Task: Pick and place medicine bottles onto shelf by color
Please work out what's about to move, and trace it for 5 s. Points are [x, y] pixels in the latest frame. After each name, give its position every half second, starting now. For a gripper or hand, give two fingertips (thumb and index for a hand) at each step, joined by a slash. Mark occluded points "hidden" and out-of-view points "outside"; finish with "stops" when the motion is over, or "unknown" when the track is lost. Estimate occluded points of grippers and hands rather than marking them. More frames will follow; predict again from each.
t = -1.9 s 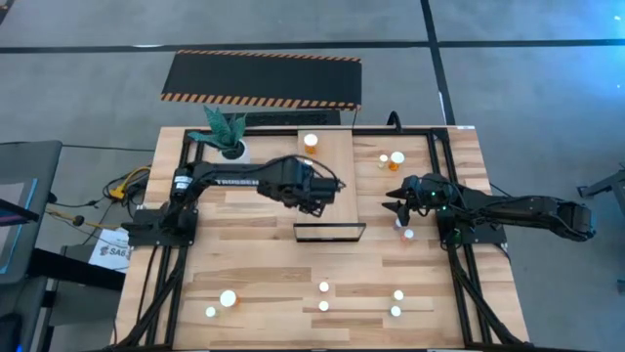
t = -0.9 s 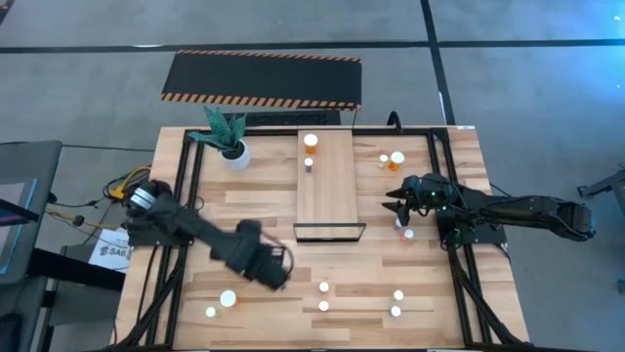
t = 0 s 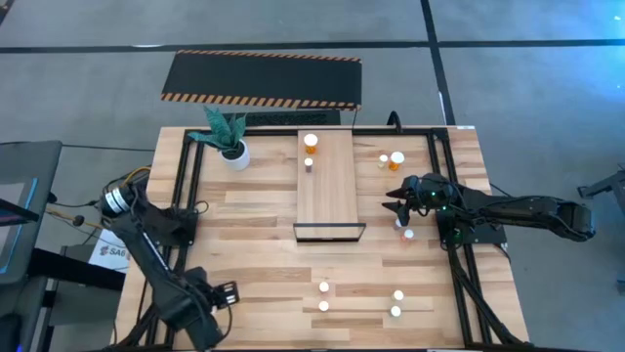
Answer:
robot's left gripper: [207, 305]/[221, 300] [203, 314]/[217, 308] [208, 314]/[221, 308] [210, 313]/[217, 310] [208, 311]/[216, 308] [210, 282]/[217, 278] [234, 231]/[241, 230] [262, 207]/[269, 206] [270, 195]/[277, 195] [279, 188]/[286, 188] [291, 180]/[298, 182]

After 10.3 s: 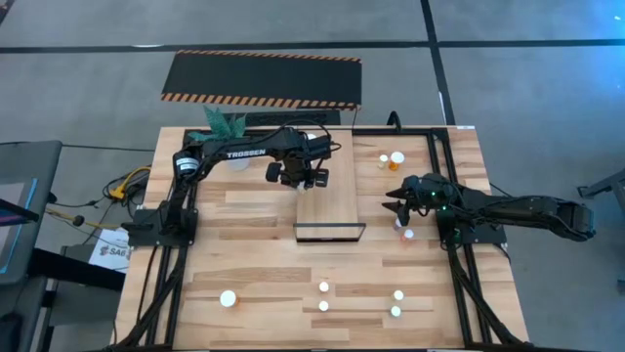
hand on the left: outside outside outside outside outside outside outside [246, 20]/[243, 29] [354, 13]/[350, 21] [395, 12]/[390, 18] [270, 44]/[265, 50]
robot's left gripper: [296, 186]/[305, 187] [298, 185]/[305, 185] [301, 183]/[308, 184] [304, 183]/[310, 184] [305, 184]/[311, 185] [304, 183]/[310, 184] [303, 183]/[312, 184] [298, 174]/[307, 177] [263, 164]/[269, 165] [237, 164]/[241, 166] [240, 169]/[244, 172]

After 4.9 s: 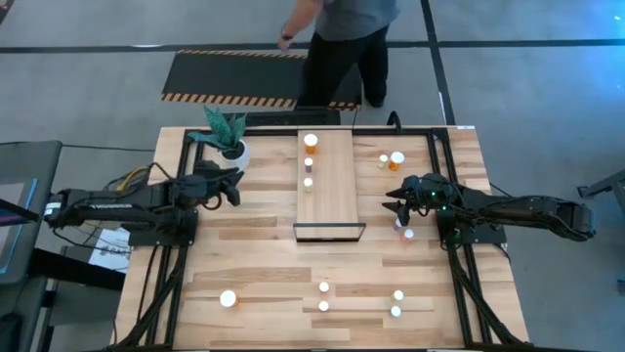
black mat with orange striped edges: [264, 80] [228, 78] [208, 76] [196, 76] [152, 76] [127, 76] [96, 76] [75, 78] [61, 78] stops
hand on the left: [289, 46]/[284, 52] [194, 36]/[187, 41] [224, 15]/[221, 28] [213, 66]/[207, 72] [132, 33]/[127, 37] [74, 52]/[72, 59] [26, 68]/[34, 80] outside outside outside outside
robot's left gripper: [239, 168]/[242, 171] [241, 175]/[245, 176] [238, 180]/[242, 181] [233, 185]/[237, 186] stops
robot's right gripper: [381, 204]/[385, 194] [381, 204]/[385, 194] [381, 204]/[385, 194] [381, 205]/[385, 194] [381, 204]/[385, 193] [376, 186]/[379, 178] [376, 180]/[378, 179] [379, 176]/[383, 179] [386, 180]/[393, 186] [394, 176]/[406, 181] [396, 163]/[411, 164]

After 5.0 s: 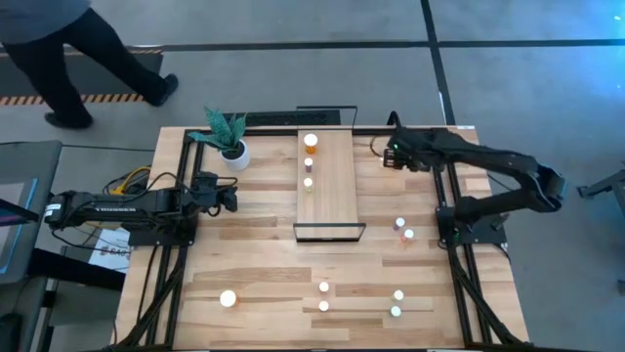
large orange bottle with white cap: [395, 161] [395, 161] [395, 161] [395, 161] [395, 161] [395, 161] [394, 161] [394, 161] [395, 162] [390, 166] [383, 168]
hand on the left: outside outside outside outside outside outside outside [44, 34]/[39, 42] [97, 48]/[92, 56] [202, 52]/[196, 60] [304, 44]/[296, 51]
robot's right gripper: [396, 163]/[411, 164] [387, 163]/[404, 157] [387, 159]/[406, 151] [387, 164]/[404, 155] [386, 164]/[402, 157] [387, 165]/[400, 160] [388, 168]/[401, 164] [386, 163]/[398, 158] [387, 164]/[398, 160] [384, 172]/[394, 167] [365, 170]/[375, 164]

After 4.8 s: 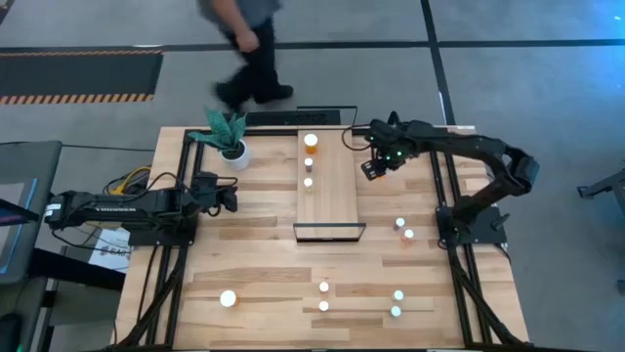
hand on the left: [258, 43]/[252, 51] [372, 45]/[363, 51] outside outside outside outside outside outside outside outside outside
robot's right gripper: [374, 173]/[383, 167] [355, 163]/[364, 156] [341, 159]/[347, 150] [333, 154]/[337, 143] [331, 151]/[334, 140] [329, 150]/[331, 139] stops

